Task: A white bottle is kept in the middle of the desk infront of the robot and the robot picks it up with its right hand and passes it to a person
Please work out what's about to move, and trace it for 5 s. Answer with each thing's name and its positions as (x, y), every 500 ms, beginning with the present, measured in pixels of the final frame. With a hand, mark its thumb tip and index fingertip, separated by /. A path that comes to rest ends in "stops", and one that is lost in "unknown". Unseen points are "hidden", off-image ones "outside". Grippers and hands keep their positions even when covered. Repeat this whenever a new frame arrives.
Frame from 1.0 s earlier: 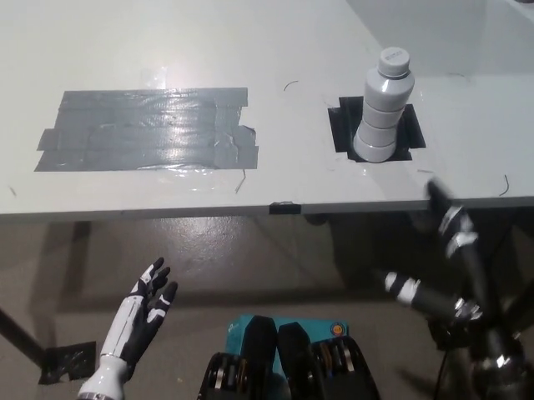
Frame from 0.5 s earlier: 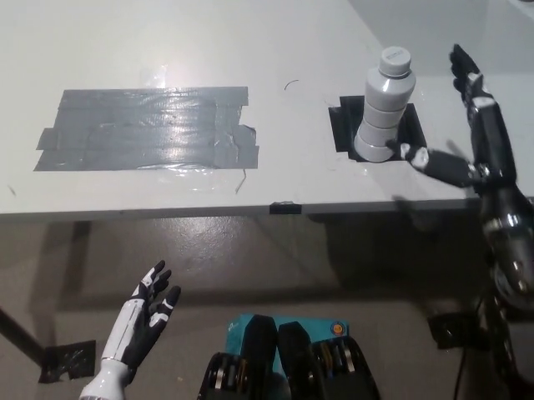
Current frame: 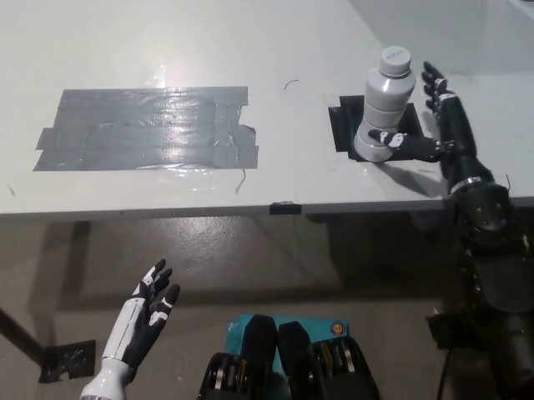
white plastic bottle: (385, 106) (385, 106) (380, 102) (377, 93) (379, 64) (348, 38) (316, 40) (298, 35) (279, 12) hidden hidden
left robot hand: (176, 286)/(164, 261) (175, 282)/(164, 258) (176, 283)/(164, 258) (178, 277)/(165, 252) (178, 277)/(165, 251) (179, 275)/(166, 248) (178, 273)/(166, 247) (181, 273)/(167, 246) (181, 271)/(168, 245) (183, 273)/(168, 246) (183, 275)/(168, 249)
right robot hand: (370, 133)/(426, 63) (356, 132)/(409, 75) (348, 139)/(385, 93) (355, 117)/(381, 89) (355, 84)/(386, 64) (325, 59)/(357, 34) (298, 66)/(326, 38) (282, 70)/(312, 38) (267, 80)/(306, 28) (272, 91)/(317, 22) (322, 172)/(380, 117)
human hand: outside outside outside outside outside outside (282, 7)/(271, 14) (274, 1)/(262, 3) outside outside outside

